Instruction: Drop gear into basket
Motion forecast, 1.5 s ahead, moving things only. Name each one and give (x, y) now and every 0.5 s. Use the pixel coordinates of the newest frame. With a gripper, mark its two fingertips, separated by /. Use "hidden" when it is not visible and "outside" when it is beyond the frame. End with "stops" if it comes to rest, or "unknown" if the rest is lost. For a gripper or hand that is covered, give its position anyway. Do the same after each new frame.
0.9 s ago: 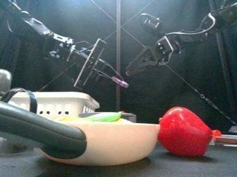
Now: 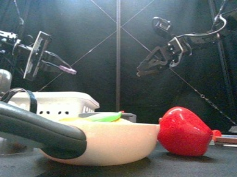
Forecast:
small purple gear: (68, 70) (54, 91) (54, 93) hidden
left gripper: (71, 68)/(69, 71) (60, 90)/(56, 93) (59, 91)/(54, 94) (59, 89)/(54, 95)

